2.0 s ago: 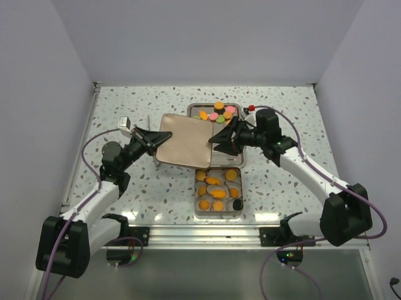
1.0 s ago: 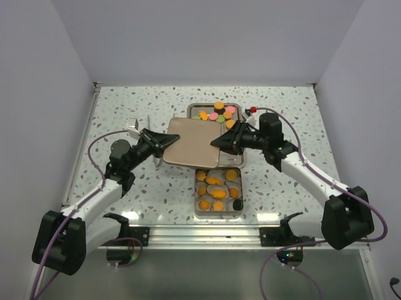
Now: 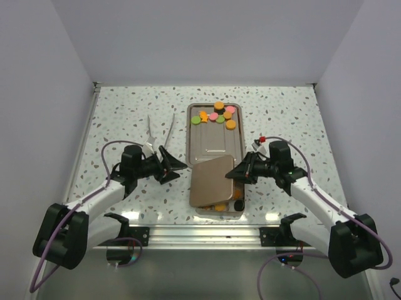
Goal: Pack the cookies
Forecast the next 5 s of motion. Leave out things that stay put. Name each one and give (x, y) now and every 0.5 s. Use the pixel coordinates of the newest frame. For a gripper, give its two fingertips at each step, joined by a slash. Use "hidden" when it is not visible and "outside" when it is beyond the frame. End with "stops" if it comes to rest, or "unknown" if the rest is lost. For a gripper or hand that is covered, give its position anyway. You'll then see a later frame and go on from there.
rose-gold square tin lid: (212, 181) (215, 185) (216, 187) (218, 188) (220, 188) (221, 189) (226, 187) (229, 187) (231, 188) stops
square tin of cookies: (220, 191) (220, 191) (221, 191) (222, 191) (224, 192) (225, 192) (233, 192) stops
robot's left gripper: (179, 175)/(186, 165) (179, 174)/(187, 165) (183, 180)/(186, 178) (190, 183)/(190, 183) (195, 184)/(195, 184) (197, 185)/(197, 185) (198, 184)/(198, 184) (204, 181)/(204, 181) (207, 182)/(207, 182) (207, 183)/(207, 183) (209, 179)/(209, 179)
robot's right gripper: (226, 176)/(227, 177) (230, 182)/(231, 183) (233, 186)/(234, 187) (236, 187)/(237, 188) (237, 188)/(239, 189) (239, 188)/(245, 192) (243, 188)/(255, 194) (245, 180)/(261, 188) (266, 183)/(273, 186) (273, 189)/(273, 189) (263, 197)/(263, 197)

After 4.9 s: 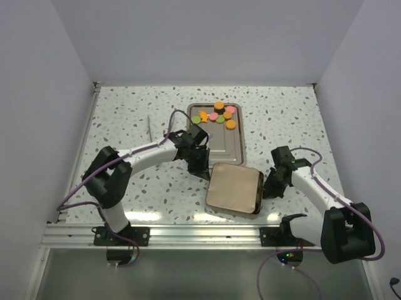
robot's left gripper: (209, 179)/(209, 179) (208, 181)/(208, 181) (205, 182)/(205, 182) (205, 182)/(205, 182) (205, 182)/(205, 182) (202, 180)/(202, 180) (168, 143)/(190, 141) (119, 141)/(143, 134) (106, 155)/(127, 145) (116, 149)/(137, 144) (116, 141)/(138, 139)
robot's right gripper: (263, 197)/(263, 197) (256, 194)/(256, 194) (255, 191)/(255, 191) (256, 170)/(256, 170) (243, 192)/(243, 192) (247, 181)/(247, 181) (244, 128)/(259, 137) (262, 134)/(281, 142) (267, 141)/(286, 150) (269, 144)/(289, 155) (267, 145)/(287, 156)

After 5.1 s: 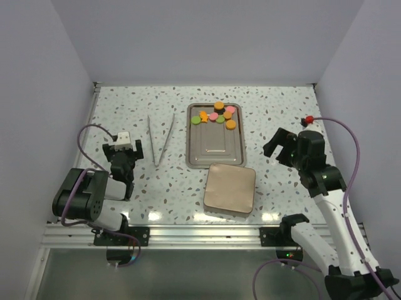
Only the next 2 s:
robot's right gripper: (265, 146)/(286, 154) (261, 154)/(283, 154) (257, 149)/(277, 147) (259, 144)/(279, 144) (259, 142)/(279, 141)

